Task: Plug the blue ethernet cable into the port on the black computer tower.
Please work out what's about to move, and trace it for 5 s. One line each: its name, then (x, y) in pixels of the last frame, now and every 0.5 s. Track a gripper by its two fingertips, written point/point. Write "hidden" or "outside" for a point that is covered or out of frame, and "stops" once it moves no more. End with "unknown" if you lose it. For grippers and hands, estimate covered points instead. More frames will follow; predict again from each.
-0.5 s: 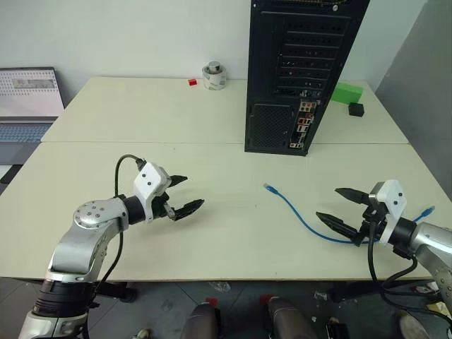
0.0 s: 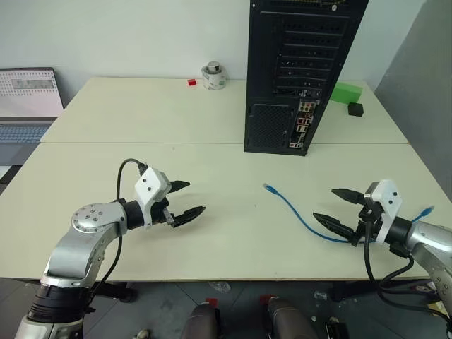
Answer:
blue ethernet cable: (342, 241) (342, 241) (342, 241) (337, 241) (331, 241) (327, 241) (326, 240) (325, 240) (325, 231) stops
left gripper: (191, 184)/(206, 208) (198, 190)/(211, 215) (206, 196)/(217, 222) (218, 195)/(225, 217) (231, 196)/(233, 213) (240, 200)/(240, 209) (241, 200)/(242, 207) (247, 192)/(244, 200) (245, 182)/(241, 191) stops
right gripper: (331, 191)/(312, 213) (306, 190)/(292, 207) (282, 189)/(271, 201) (270, 196)/(265, 203) (258, 203)/(256, 208) (250, 206)/(250, 209) (253, 200)/(251, 207) (260, 183)/(252, 203) (253, 182)/(245, 195) (247, 182)/(245, 186) (249, 178)/(244, 186)

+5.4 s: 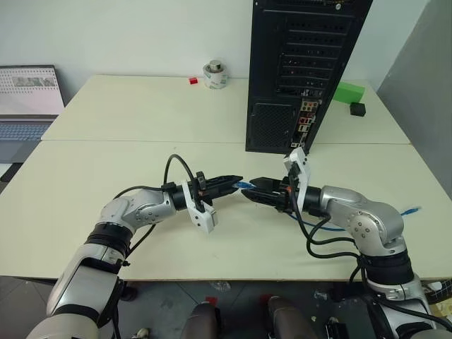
blue ethernet cable: (323, 228) (320, 230) (317, 232) (327, 235) (339, 221) (345, 212) (344, 211) (343, 211) (342, 210) (339, 208) (334, 205)
left gripper: (243, 177)/(239, 187) (243, 176)/(239, 186) (242, 175)/(238, 186) (222, 165)/(228, 184) (234, 146)/(243, 162) (242, 133)/(252, 148) (243, 133)/(253, 148) (244, 133)/(254, 149) (245, 133)/(255, 149) (246, 133)/(256, 149) (247, 131)/(258, 149)
right gripper: (249, 181)/(241, 191) (243, 182)/(241, 186) (242, 182)/(239, 186) (264, 168)/(262, 172) (288, 139)/(287, 143) (302, 122)/(301, 126) (301, 122)/(301, 126) (301, 122)/(300, 126) (301, 122)/(300, 126) (300, 121)/(299, 125) (295, 119)/(294, 123)

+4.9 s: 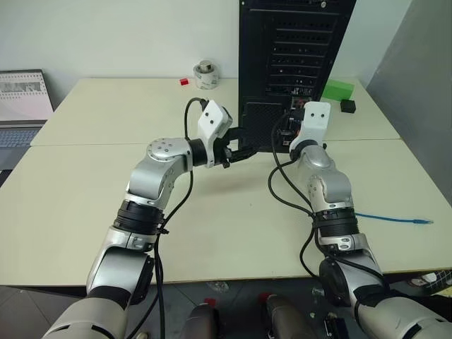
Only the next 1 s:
left gripper: (248, 130)/(258, 149) (245, 133)/(258, 150) (236, 134)/(247, 149)
right gripper: (295, 119)/(295, 123) (296, 119)/(292, 124) (313, 126)/(291, 136)

